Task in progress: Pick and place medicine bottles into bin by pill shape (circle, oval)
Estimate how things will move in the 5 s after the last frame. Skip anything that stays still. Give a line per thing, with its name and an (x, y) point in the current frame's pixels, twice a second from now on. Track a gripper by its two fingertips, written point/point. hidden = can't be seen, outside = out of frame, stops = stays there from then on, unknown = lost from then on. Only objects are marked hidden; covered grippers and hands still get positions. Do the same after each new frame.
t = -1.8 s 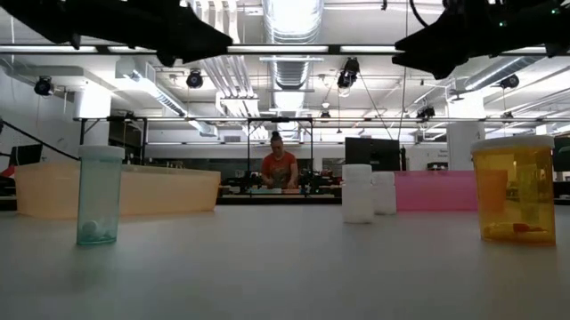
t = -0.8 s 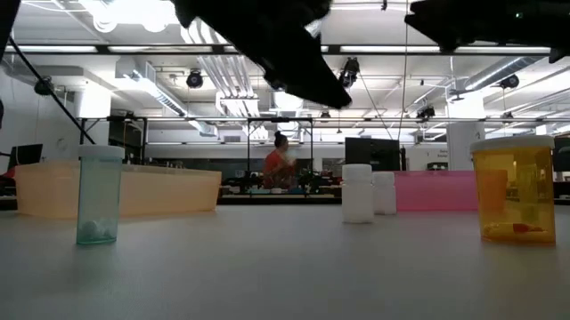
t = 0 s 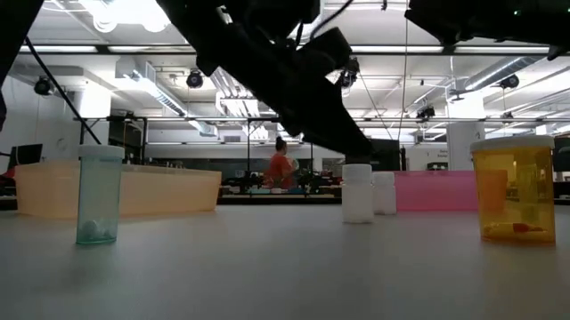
white pill bottle: (357, 194) (357, 194) (356, 170) (353, 75) hidden hidden hidden hidden (240, 76) hidden hidden
robot's left gripper: (363, 154)/(370, 151) (366, 172)/(373, 170) (367, 159)/(371, 157) (351, 26)/(353, 15) outside outside outside (264, 41)/(273, 36) (227, 83)/(236, 81) (225, 70)/(232, 54) outside

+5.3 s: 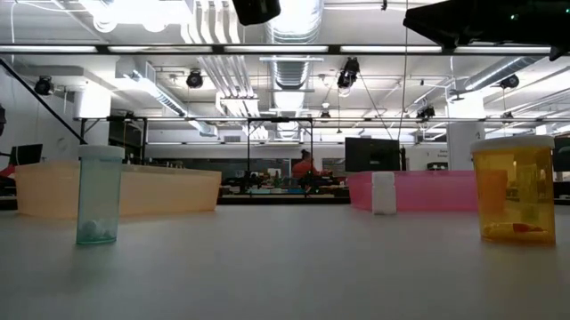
white pill bottle: hidden (208, 95) (188, 118) (171, 153) (167, 176) hidden hidden hidden hidden hidden hidden
robot's left gripper: outside (221, 93)/(225, 85) (193, 112)/(197, 111) (177, 142)/(185, 143) (171, 169)/(180, 171) (173, 177)/(182, 180) (170, 174)/(183, 177) (172, 151)/(184, 153) (206, 88)/(215, 83) (229, 50)/(235, 43) (230, 51)/(236, 44)
robot's right gripper: (405, 13)/(403, 20) (405, 13)/(403, 20) (405, 13)/(403, 20) (405, 13)/(403, 20) (405, 14)/(403, 20) (405, 14)/(403, 20) (405, 14)/(403, 20) (405, 14)/(403, 20) (403, 17)/(402, 24) (402, 36)/(400, 54) (403, 41)/(401, 65)

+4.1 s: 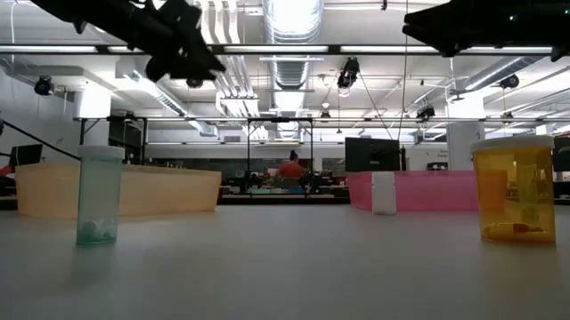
amber pill bottle: (515, 190) (515, 190) (515, 190) (515, 190) (515, 190) (515, 190) (515, 190) (515, 190) (511, 190) (509, 190) (452, 126)
robot's left gripper: (215, 75)/(223, 69) (229, 50)/(235, 43) (230, 51)/(236, 44) (229, 54)/(235, 48) stops
robot's right gripper: (403, 18)/(402, 27) (402, 37)/(400, 57) (402, 41)/(400, 67) (409, 65)/(406, 89) (429, 28)/(415, 63) (507, 20)/(472, 55) (546, 73)/(485, 100) (531, 129)/(473, 141) (520, 154)/(473, 165) (510, 155)/(478, 164) (449, 85)/(436, 105)

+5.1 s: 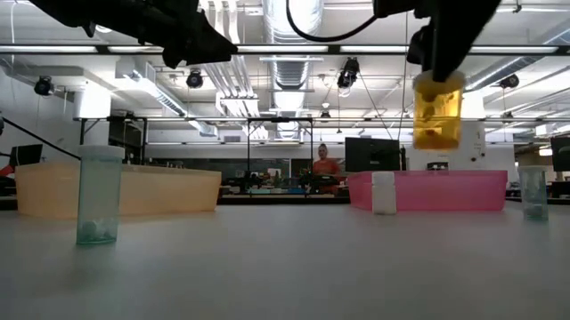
amber pill bottle: (437, 110) (422, 130) (406, 150) (412, 167) (417, 183) (419, 188) stops
robot's left gripper: (229, 56)/(235, 50) (230, 56)/(235, 50) (230, 55)/(235, 49) (230, 55)/(235, 50) (230, 55)/(235, 50) (230, 54)/(235, 50) (230, 55)/(235, 50) (230, 55)/(235, 49) (232, 51)/(237, 41) (262, 25)/(267, 10) (255, 66)/(267, 45)
robot's right gripper: (434, 82)/(426, 100) (408, 97)/(411, 104) (401, 136)/(404, 139) (405, 148)/(408, 150) (411, 172)/(414, 173) (408, 168)/(412, 170) (395, 125)/(401, 127) (378, 62)/(377, 72) (391, 29)/(383, 36) outside outside

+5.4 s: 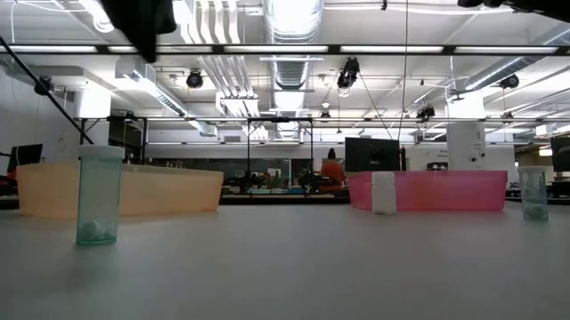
teal pill bottle: (99, 195) (99, 195) (99, 195) (99, 195) (98, 195) (96, 181) (154, 105) (160, 93) (123, 142) (106, 169) (107, 182)
robot's left gripper: (159, 59)/(150, 28) (125, 108)/(101, 91) (124, 130)/(71, 110) (124, 163)/(63, 160) (118, 164)/(79, 163) (111, 162)/(93, 161) (179, 72)/(171, 66) (167, 75)/(165, 72) (120, 132)/(122, 132) (103, 157)/(108, 158) (109, 171)/(115, 173)

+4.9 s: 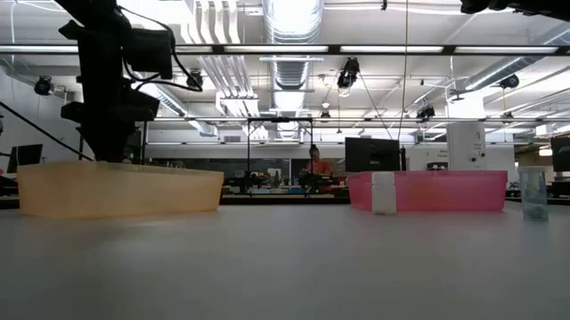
robot's left gripper: (109, 167)/(114, 169) (108, 175)/(114, 177) (112, 173)/(118, 176) (113, 172)/(119, 175) (144, 140)/(150, 140) (240, 77)/(243, 75) (259, 55)/(261, 57) (255, 72)/(256, 74) (251, 75)/(253, 77) stops
robot's right gripper: outside outside outside outside outside outside (409, 15)/(405, 39) (370, 36)/(376, 61) (369, 74)/(388, 89) (381, 115)/(404, 122) (374, 154)/(397, 155)

